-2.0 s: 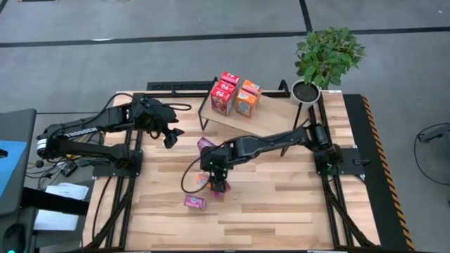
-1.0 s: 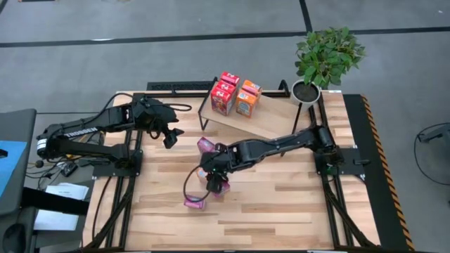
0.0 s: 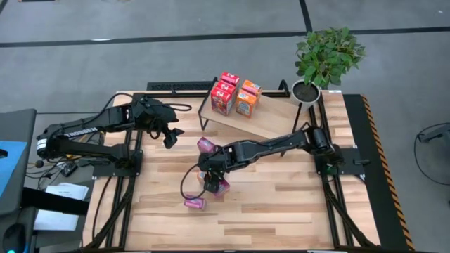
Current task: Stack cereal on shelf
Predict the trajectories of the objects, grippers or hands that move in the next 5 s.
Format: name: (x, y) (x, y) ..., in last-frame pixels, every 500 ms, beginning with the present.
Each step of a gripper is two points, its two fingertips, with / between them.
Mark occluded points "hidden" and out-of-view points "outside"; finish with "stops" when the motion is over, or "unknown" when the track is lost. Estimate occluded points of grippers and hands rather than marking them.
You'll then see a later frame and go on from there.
orange cereal box: (205, 177) (205, 176) (205, 177) (205, 177) (205, 178) (205, 177) (206, 176) (210, 163) (223, 134) (237, 111) (243, 113)
robot's right gripper: (205, 179)/(208, 168) (204, 180)/(207, 167) (205, 180)/(209, 167) (206, 179)/(210, 166) (205, 180)/(209, 167) (205, 181)/(209, 168) (208, 178)/(211, 169) (210, 164)/(212, 158) (227, 134)/(229, 128) (244, 109)/(247, 103) (247, 116)/(250, 110)

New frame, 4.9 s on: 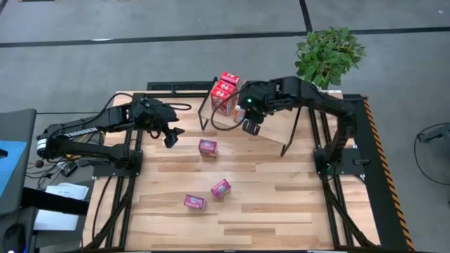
purple cereal box: (221, 189) (221, 189) (221, 189) (221, 189) (221, 189) (221, 189) (221, 189) (221, 189) (221, 189) (222, 189) (228, 179)
robot's right gripper: (246, 114)/(249, 108) (247, 114)/(250, 108) (245, 113)/(248, 107) (245, 110)/(249, 102) (245, 109)/(250, 100) (260, 111)/(265, 103) (255, 112)/(257, 107) (251, 157)/(250, 151) (226, 194)/(221, 179) (226, 196)/(222, 183) (229, 185)/(229, 180)

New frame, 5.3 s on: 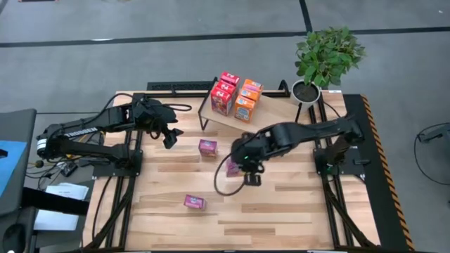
purple cereal box: (236, 167) (263, 131) (274, 114) (276, 106) (273, 103) (271, 100) stops
robot's right gripper: (239, 169)/(239, 163) (264, 136)/(265, 129) (281, 114)/(283, 108) (277, 103)/(280, 98) (273, 101)/(275, 97) (271, 99)/(275, 92) (276, 86)/(281, 77) (276, 109)/(278, 99) (254, 143)/(255, 133) (217, 162)/(217, 149) (209, 153)/(211, 141)

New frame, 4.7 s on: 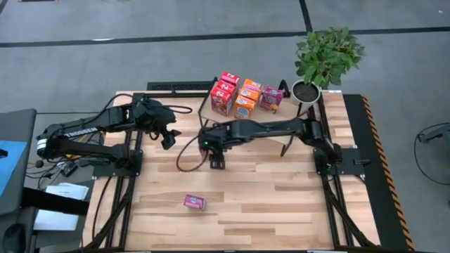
purple cereal box: (208, 148) (207, 148) (206, 148) (206, 148) (206, 148) (206, 148) (206, 148) (209, 148) (228, 146) (258, 137) (276, 123)
robot's right gripper: (211, 158)/(212, 145) (206, 153)/(208, 141) (204, 152)/(205, 140) (204, 147)/(205, 136) (203, 148)/(205, 136) (203, 149)/(204, 137) (205, 153)/(206, 141) (207, 150)/(207, 144) (222, 149)/(223, 143) (262, 140)/(264, 134) (280, 118)/(283, 113)

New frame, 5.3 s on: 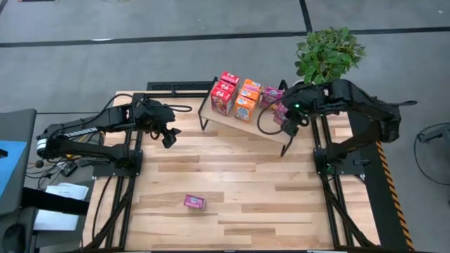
purple cereal box: (283, 115) (281, 112) (279, 109) (276, 107) (272, 107) (268, 107) stops
robot's right gripper: (285, 115)/(288, 110) (282, 113)/(285, 108) (281, 109)/(284, 104) (277, 109)/(280, 105) (274, 105)/(276, 101) (270, 106)/(272, 102) (270, 105)/(274, 100) (269, 107)/(274, 100) (269, 104)/(275, 95) (281, 118)/(282, 116) (277, 114)/(278, 112)

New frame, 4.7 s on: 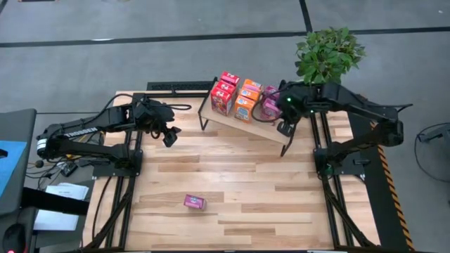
robot's left gripper: (175, 120)/(181, 130) (175, 120)/(181, 129) (176, 122)/(181, 131) (171, 132)/(175, 142) (171, 129)/(175, 139) (170, 129)/(175, 139) (170, 128)/(175, 138) (170, 127)/(176, 137) stops
robot's right gripper: (279, 118)/(279, 118) (275, 112)/(276, 110) (262, 123)/(263, 121) (223, 169)/(224, 158) (202, 198)/(203, 184) (191, 211)/(193, 196) stops

